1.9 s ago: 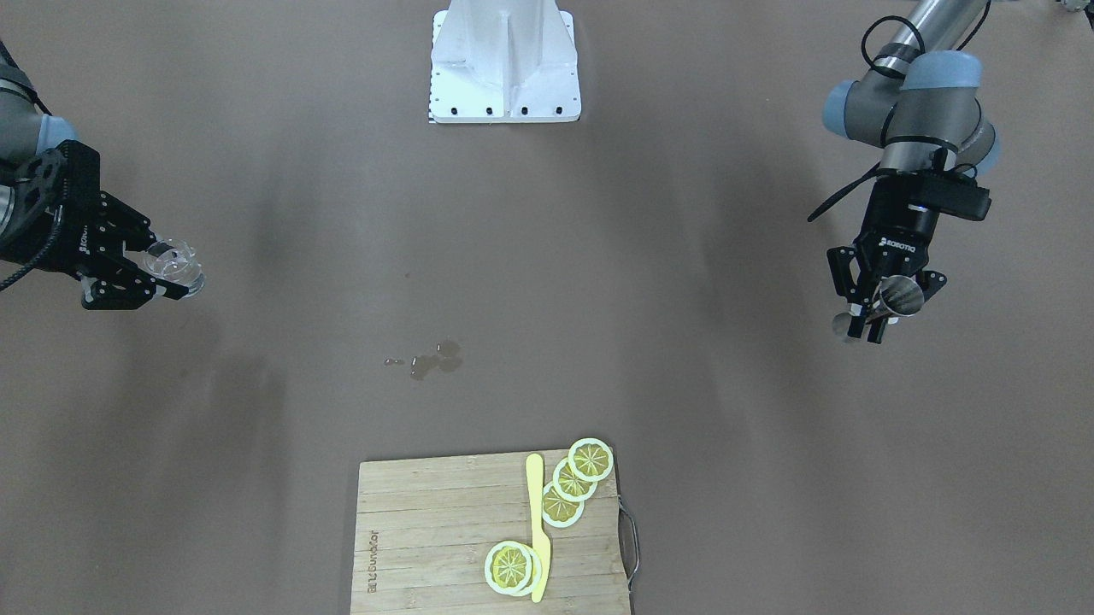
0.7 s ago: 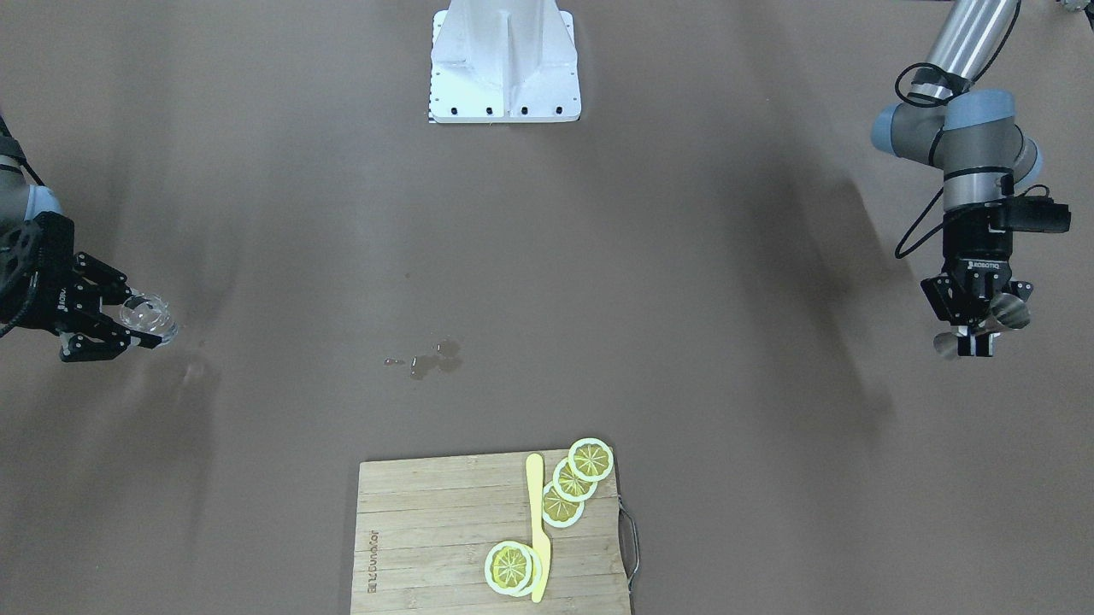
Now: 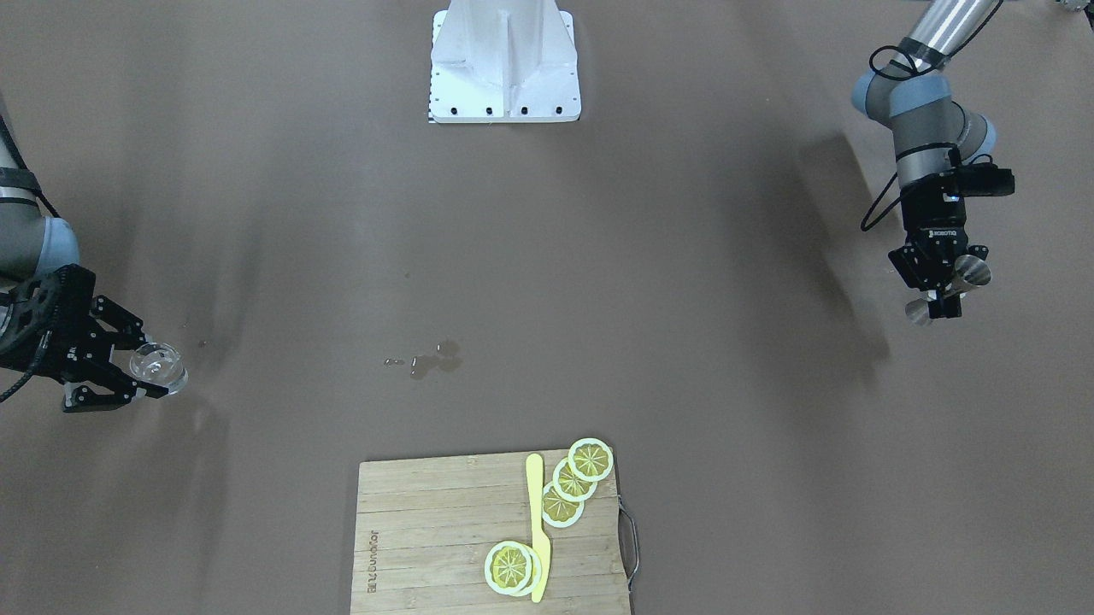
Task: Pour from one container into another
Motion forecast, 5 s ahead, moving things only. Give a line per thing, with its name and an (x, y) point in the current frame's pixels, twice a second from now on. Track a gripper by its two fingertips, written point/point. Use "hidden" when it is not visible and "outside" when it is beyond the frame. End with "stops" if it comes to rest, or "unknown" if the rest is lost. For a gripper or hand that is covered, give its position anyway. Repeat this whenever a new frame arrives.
steel double-cone jigger: (950, 289) (934, 277) (917, 265) (900, 253) (893, 253) stops
robot's left gripper: (955, 323)/(942, 323) (938, 288)/(926, 288) (919, 282)/(908, 283) (903, 279)/(892, 280) (895, 278)/(884, 279) (897, 278)/(882, 280) (923, 263)/(875, 268) (934, 235)/(879, 239) (936, 213)/(880, 214) (940, 207)/(880, 207) (944, 222)/(880, 219)

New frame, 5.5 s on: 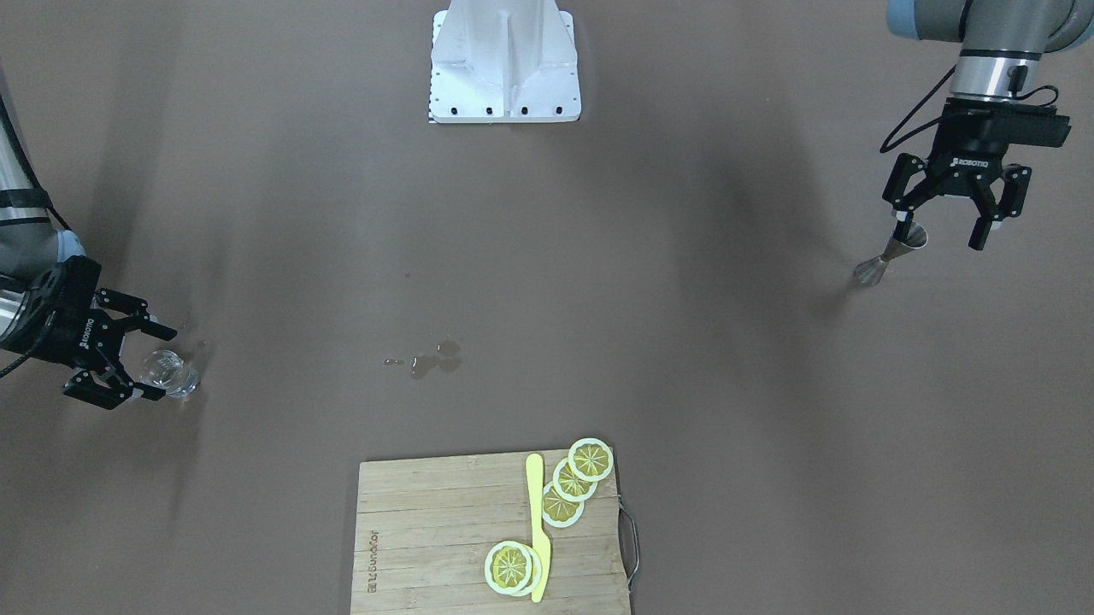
robot's left gripper: (973, 250)/(902, 243) (1050, 259)/(988, 256) outside/(1041, 245) outside outside outside outside outside outside outside outside
robot's right gripper: (176, 339)/(165, 394) (181, 339)/(167, 397) (187, 336)/(168, 396) (194, 339)/(171, 402) (166, 371)/(123, 445) (63, 433)/outside outside outside outside outside outside

